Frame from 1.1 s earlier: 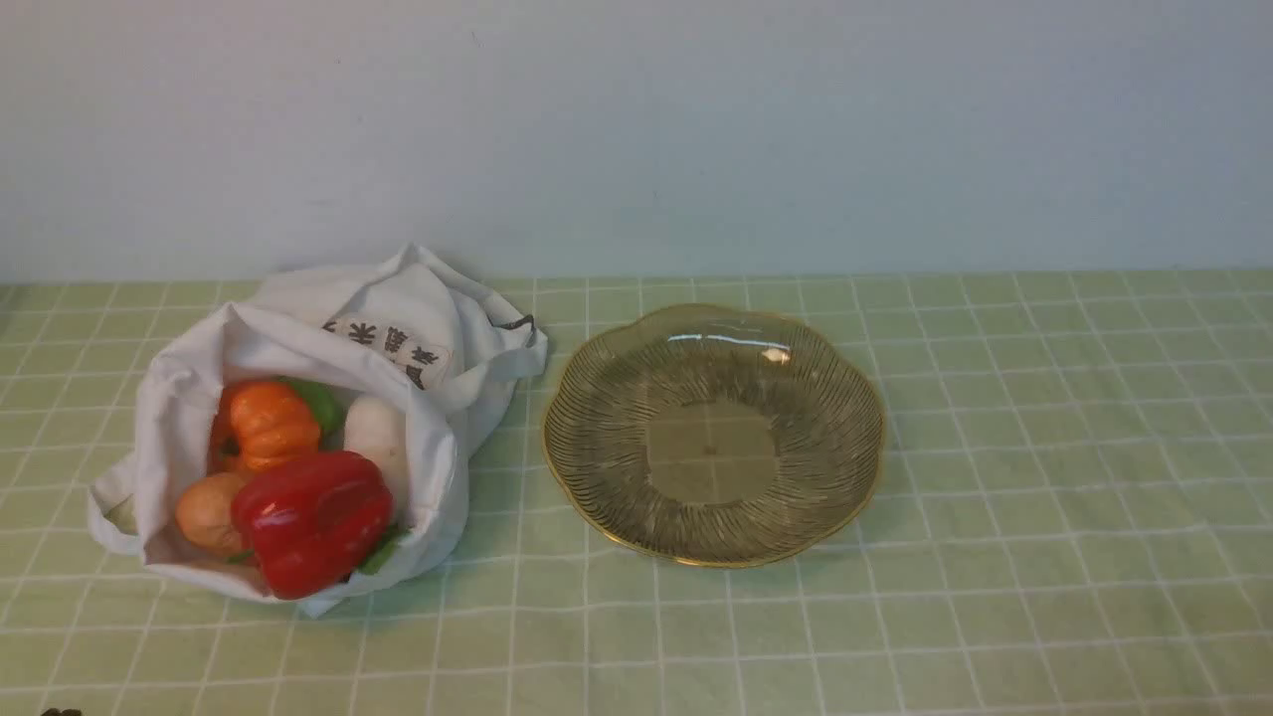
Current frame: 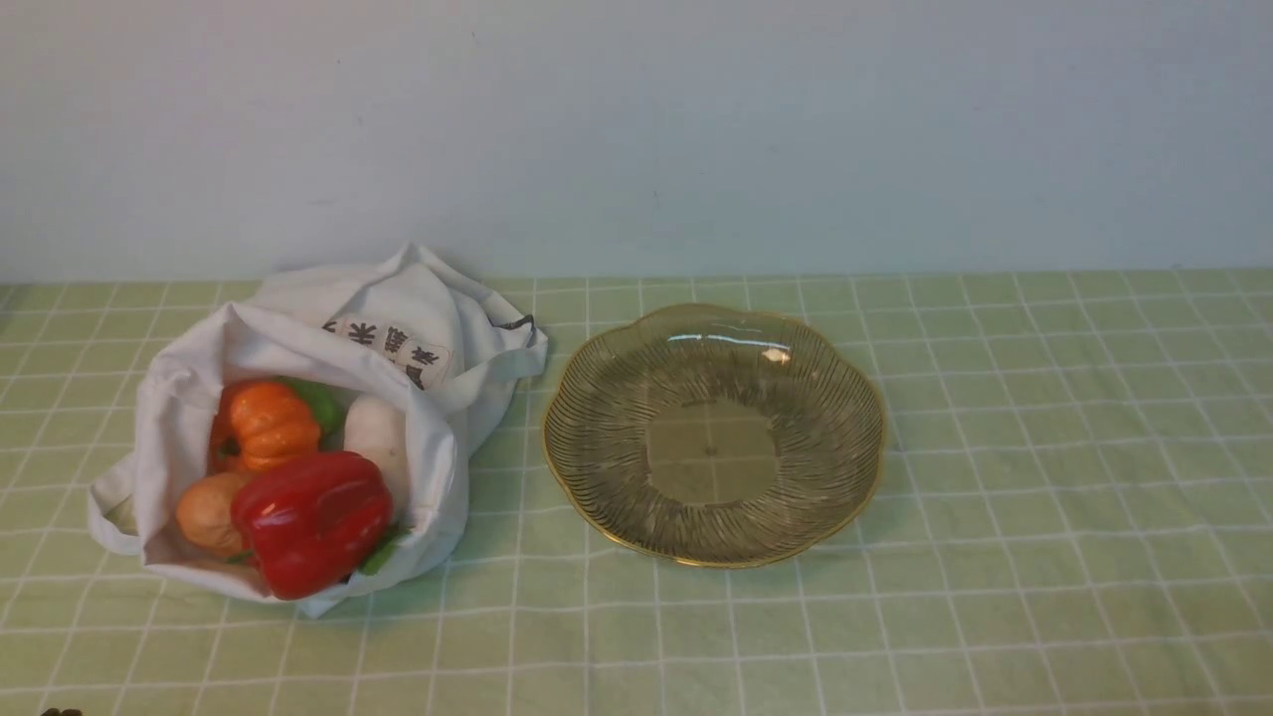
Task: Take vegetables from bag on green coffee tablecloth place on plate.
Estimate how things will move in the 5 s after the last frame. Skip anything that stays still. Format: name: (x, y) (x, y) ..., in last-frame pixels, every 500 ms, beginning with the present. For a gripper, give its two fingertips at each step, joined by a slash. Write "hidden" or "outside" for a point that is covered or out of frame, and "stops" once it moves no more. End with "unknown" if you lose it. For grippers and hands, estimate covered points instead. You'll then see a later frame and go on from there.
red bell pepper: (312, 523) (312, 523) (312, 523) (312, 523) (312, 523) (311, 526) (299, 545) (320, 518) (459, 387) (765, 410) (793, 417)
robot's left gripper: outside outside (154, 674)/(154, 674) (221, 550)/(221, 550) (214, 498)/(220, 498) (198, 485)/(281, 505) (236, 497)/(330, 525) (246, 500)/(330, 521) (421, 322)/(509, 338) (742, 361)/(815, 382) (749, 350)/(835, 365)

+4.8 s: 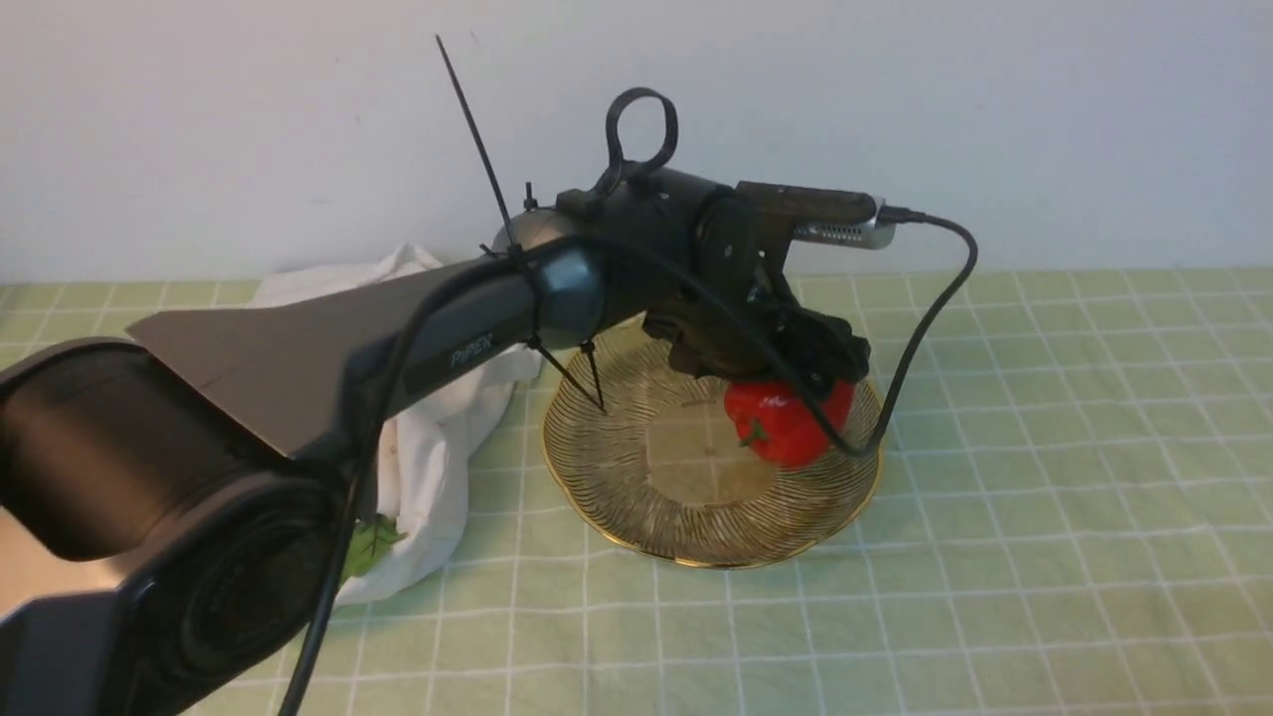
robot's left gripper: (748, 372)/(824, 386) (722, 226)/(816, 245) (590, 9)/(590, 9) (249, 502)/(249, 502) (214, 688)/(214, 688) (216, 706)/(216, 706) (76, 685)/(76, 685) outside outside stops

